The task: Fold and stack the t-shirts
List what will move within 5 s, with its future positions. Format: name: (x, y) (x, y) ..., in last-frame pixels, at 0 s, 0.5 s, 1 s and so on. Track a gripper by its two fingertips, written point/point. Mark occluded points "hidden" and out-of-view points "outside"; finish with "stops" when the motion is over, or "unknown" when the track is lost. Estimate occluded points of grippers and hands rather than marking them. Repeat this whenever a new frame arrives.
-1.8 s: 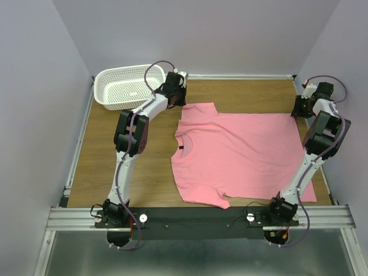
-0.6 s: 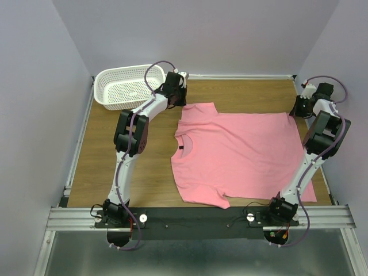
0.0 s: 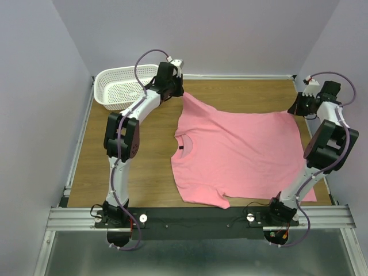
pink t-shirt: (236, 152) (236, 137) (227, 87) (228, 103) (225, 145) (216, 163) (216, 154) stops
robot's left gripper: (182, 91)/(182, 91) (175, 73)/(175, 73) (113, 33)/(113, 33) (43, 44)/(43, 44) (155, 70)/(155, 70) (177, 90)/(177, 90) (179, 80)/(179, 80) (179, 84)/(179, 84) (178, 90)/(178, 90) (176, 91)/(176, 91) (175, 91)/(175, 91)
robot's right gripper: (288, 111)/(288, 111) (307, 84)/(307, 84) outside outside (300, 98)/(300, 98) (277, 121)/(277, 121) (282, 112)/(282, 112) (285, 114)/(285, 114) (285, 117)/(285, 117) (285, 121)/(285, 121) (288, 121)/(288, 121)

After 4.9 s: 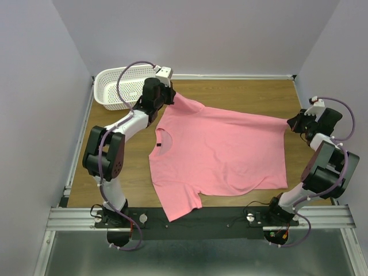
pink t-shirt: (216, 152) (216, 153) (216, 154) (216, 154) (216, 155) (216, 157) (216, 159) stops
robot's left gripper: (175, 92)/(175, 92) (173, 91)/(173, 91) (172, 94)/(172, 94) (171, 97)/(171, 97) (171, 99)/(171, 99) (170, 103)/(170, 103) (173, 111)/(173, 111) (172, 114)/(172, 114) stops
robot's right gripper: (288, 121)/(288, 121) (288, 121)/(288, 121) (287, 122)/(287, 122) (287, 122)/(287, 122) (287, 123)/(287, 123) (286, 125)/(286, 125) (287, 122)/(299, 122) (279, 126)/(289, 126) (280, 123)/(287, 124) (281, 126)/(282, 126) (283, 127)/(283, 127)

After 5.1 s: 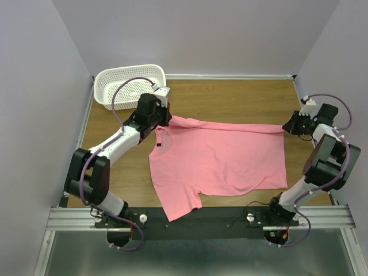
robot's left gripper: (172, 116)/(172, 116) (172, 117)/(172, 117) (171, 117)/(171, 117) (171, 119)/(171, 119) (169, 122)/(169, 122) (165, 126)/(171, 128) (130, 113)/(149, 116) (128, 116)/(147, 119) (128, 116)/(147, 119) (128, 116)/(147, 119) (137, 117)/(154, 120)
robot's right gripper: (283, 127)/(283, 127) (284, 130)/(284, 130) (285, 134)/(285, 134) (288, 141)/(290, 140) (281, 137)/(284, 137) (248, 125)/(251, 123) (191, 120)/(194, 118) (189, 121)/(193, 118) (190, 125)/(190, 124) (197, 135)/(197, 135) (204, 153)/(207, 146)

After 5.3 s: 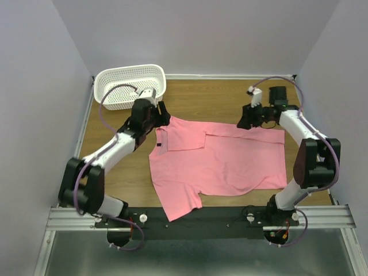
pink t-shirt: (215, 162) (215, 162) (215, 162) (215, 162) (214, 161) (216, 157) stops
robot's left gripper: (157, 116)/(169, 115) (164, 115)/(173, 113) (168, 115)/(168, 115) (166, 112)/(166, 112) (164, 112)/(164, 112) (162, 112)/(162, 112) (158, 112)/(164, 110) (141, 111)/(156, 107) (150, 146)/(160, 142) (155, 140)/(165, 138) (156, 141)/(166, 141)
robot's right gripper: (237, 127)/(243, 123) (271, 129)/(278, 130) (273, 130)/(280, 130) (279, 131)/(285, 133) (279, 131)/(283, 133) (280, 129)/(280, 129) (283, 119)/(287, 120) (272, 123)/(281, 121) (223, 177)/(222, 167) (245, 172)/(246, 161) (215, 190)/(211, 180)

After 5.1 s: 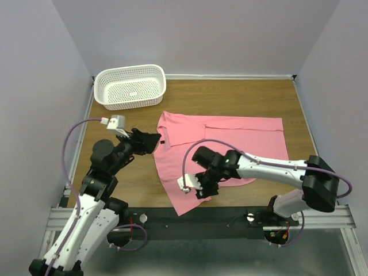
robot's left gripper: (149, 133)/(160, 134) (111, 133)/(127, 137) (113, 133)/(130, 137) (146, 124)/(160, 136) (180, 142)/(183, 158) (187, 157)/(186, 164) (185, 159)/(185, 166) (185, 153)/(185, 158) (185, 156)/(185, 156) (187, 158)/(187, 158) (185, 161)/(185, 161)
robot's right gripper: (204, 197)/(199, 187) (189, 207)/(186, 199) (187, 206)/(187, 205) (190, 182)/(190, 182) (193, 162)/(193, 162) (193, 160)/(193, 160) (194, 160)/(194, 160) (194, 161)/(194, 161) (194, 160)/(194, 160) (195, 159)/(194, 158) (235, 140)/(245, 125)

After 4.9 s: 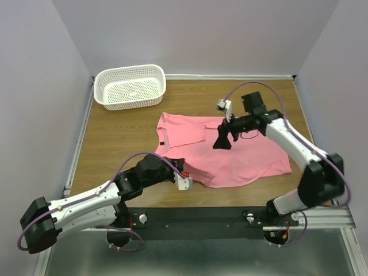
robot's left gripper: (185, 160)/(185, 160) (185, 162)/(185, 162) (185, 161)/(185, 161) (181, 157)/(181, 157) (180, 154)/(180, 154) (180, 153)/(180, 153) (181, 154)/(181, 154) (181, 154)/(181, 154) (181, 154)/(181, 154) (175, 148)/(175, 148) (170, 141)/(170, 141)
robot's right gripper: (213, 147)/(218, 134) (293, 160)/(305, 154) (284, 168)/(288, 161) (282, 163)/(285, 156) (276, 160)/(280, 156) (280, 162)/(285, 159) (280, 163)/(286, 160) (283, 162)/(283, 162) (285, 157)/(285, 157) (284, 157)/(284, 157) (287, 155)/(287, 155)

